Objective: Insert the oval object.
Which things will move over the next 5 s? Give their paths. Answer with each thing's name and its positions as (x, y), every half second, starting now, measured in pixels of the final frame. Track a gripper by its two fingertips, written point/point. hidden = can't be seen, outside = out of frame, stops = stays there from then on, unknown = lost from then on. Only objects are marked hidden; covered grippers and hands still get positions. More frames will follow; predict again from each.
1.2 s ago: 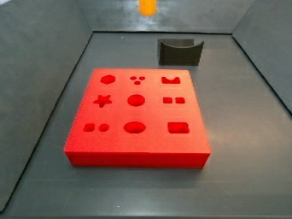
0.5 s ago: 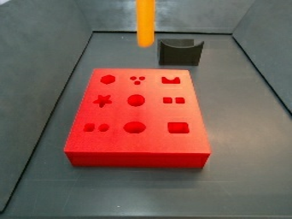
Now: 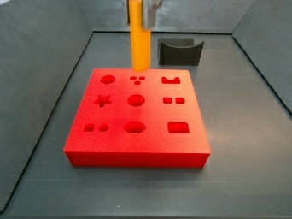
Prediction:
orange oval peg: (140, 35) (129, 42) (127, 59) (131, 78) (131, 92) (131, 98) (134, 103) (137, 103) (134, 106) (129, 111) (133, 125)
gripper: (151, 25)/(130, 20) (135, 38)/(122, 29) (129, 57)/(123, 45) (126, 74)/(126, 61) (129, 91)/(133, 75) (125, 99)/(130, 83) (128, 105)/(133, 89) (135, 105)/(138, 89) (123, 108)/(127, 92) (126, 113)/(130, 97) (131, 119)/(134, 103)

